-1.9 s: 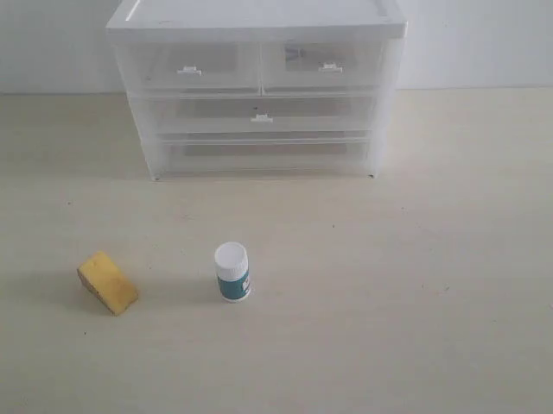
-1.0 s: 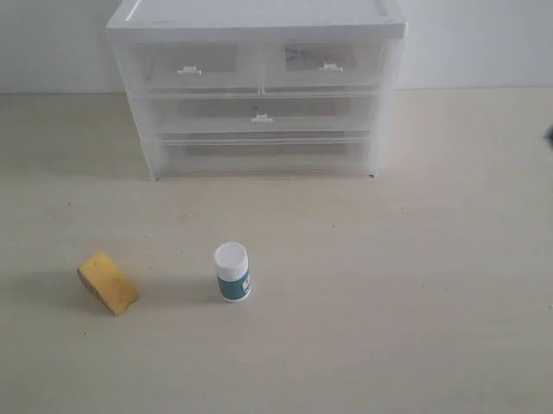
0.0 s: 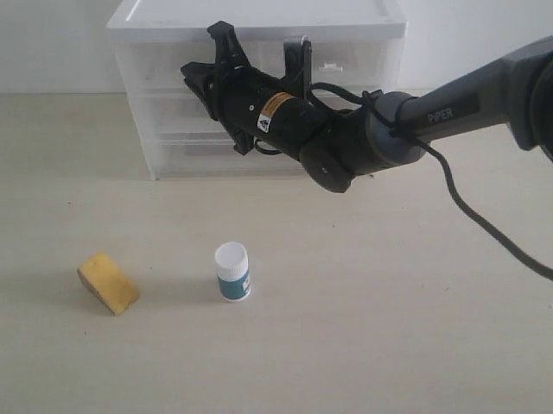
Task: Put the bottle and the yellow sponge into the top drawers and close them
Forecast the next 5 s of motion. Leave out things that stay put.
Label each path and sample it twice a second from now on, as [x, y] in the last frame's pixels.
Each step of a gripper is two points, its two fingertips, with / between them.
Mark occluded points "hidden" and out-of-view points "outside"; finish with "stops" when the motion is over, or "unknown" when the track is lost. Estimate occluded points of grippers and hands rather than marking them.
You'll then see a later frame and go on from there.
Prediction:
yellow sponge: [108, 283] [108, 283] [108, 283] [101, 285] [68, 294] [54, 288] [116, 217] [170, 155] [175, 147] [177, 111] [178, 75]
small clear plastic drawer: [192, 66] [178, 81] [161, 111] [167, 119] [167, 119] [167, 120] [169, 123] [171, 126] [172, 121] [179, 99] [186, 76]
robot's right gripper: [190, 97]/[192, 103] [166, 134]/[167, 136] [123, 202]/[140, 216] outside/[73, 332] [50, 355]/[111, 279] [3, 312]/[41, 271] [144, 121]/[172, 102] [133, 115]/[179, 84] [140, 225]/[140, 225] [173, 164]/[173, 164] [193, 103]/[193, 103]

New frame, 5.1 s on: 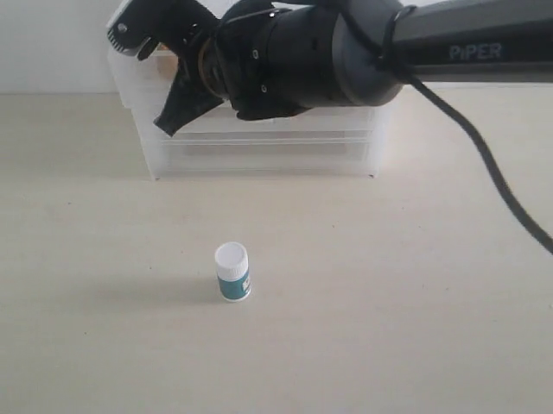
small clear plastic drawer: hidden hidden hidden hidden [322, 65] [322, 65] [326, 74] [335, 99] [338, 107] stops
robot's right gripper: [201, 92]/[201, 92] [230, 96]/[230, 96] [359, 116]/[359, 116] [436, 65]/[436, 65] [354, 90]/[364, 111] [325, 92]/[326, 114] [322, 109]/[322, 111] [285, 236]/[307, 252] [201, 328]/[243, 283] [240, 98]/[264, 49] [325, 97]/[323, 58]

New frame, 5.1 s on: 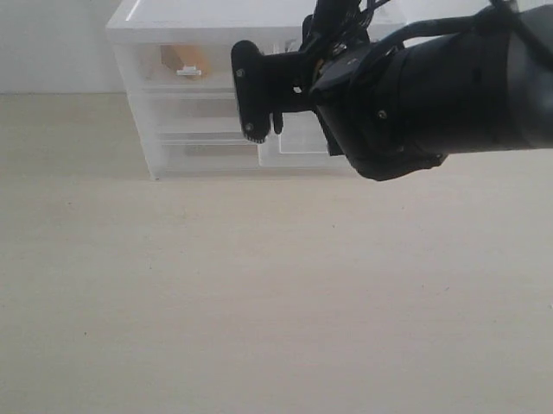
white bottle with teal label: hidden hidden [329, 102] [326, 109] [323, 115] [321, 121] [317, 113] [301, 77] [296, 61] stops
small clear plastic drawer: [338, 107] [338, 107] [338, 107] [345, 108] [352, 109] [358, 110] [353, 105] [331, 78] [322, 65] stops
robot's right gripper: [320, 101]/[317, 61] [314, 105]/[312, 25] [310, 31]/[310, 29] [319, 93]/[319, 93] [418, 28]/[418, 28] [373, 139]/[373, 139] [330, 164]/[330, 164] [327, 107]/[327, 107] [352, 99]/[353, 99] [403, 201]/[403, 201] [532, 265]/[532, 265]

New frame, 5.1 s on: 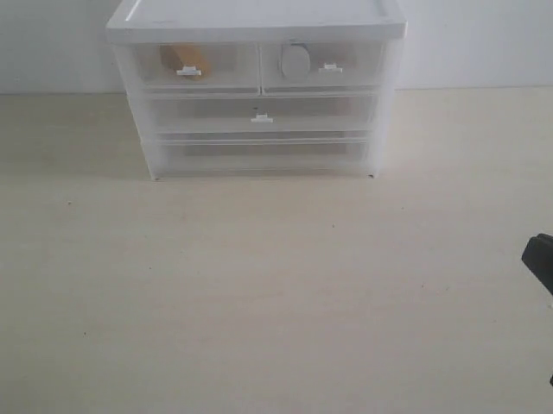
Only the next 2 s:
robot's right gripper: [534, 271]/[534, 271] outside outside stops

